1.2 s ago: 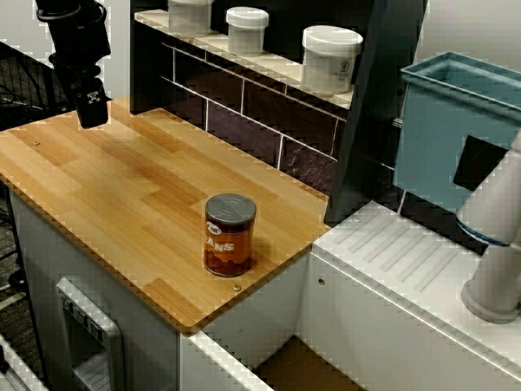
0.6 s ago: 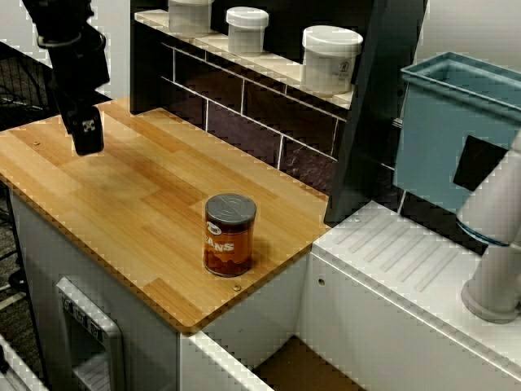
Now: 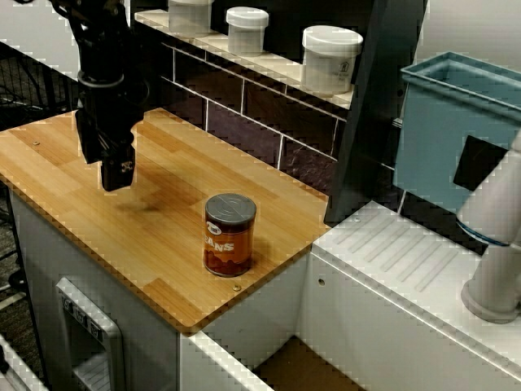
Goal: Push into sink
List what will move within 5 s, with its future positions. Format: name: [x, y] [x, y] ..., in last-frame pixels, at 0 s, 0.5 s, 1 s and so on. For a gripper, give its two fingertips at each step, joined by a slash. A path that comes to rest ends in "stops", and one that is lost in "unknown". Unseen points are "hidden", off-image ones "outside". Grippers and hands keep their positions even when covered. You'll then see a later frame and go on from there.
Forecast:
orange can of beans: [229, 235] [229, 235] [229, 235] [253, 241] [279, 287] [300, 374] [301, 373] [308, 368] [315, 363] stops
black robot gripper: [117, 187]/[94, 160] [152, 204]/[126, 176] [178, 218]/[151, 187] [206, 230]/[178, 197] [228, 239]/[200, 204] [242, 245]/[212, 210] [248, 254]/[220, 217] stops

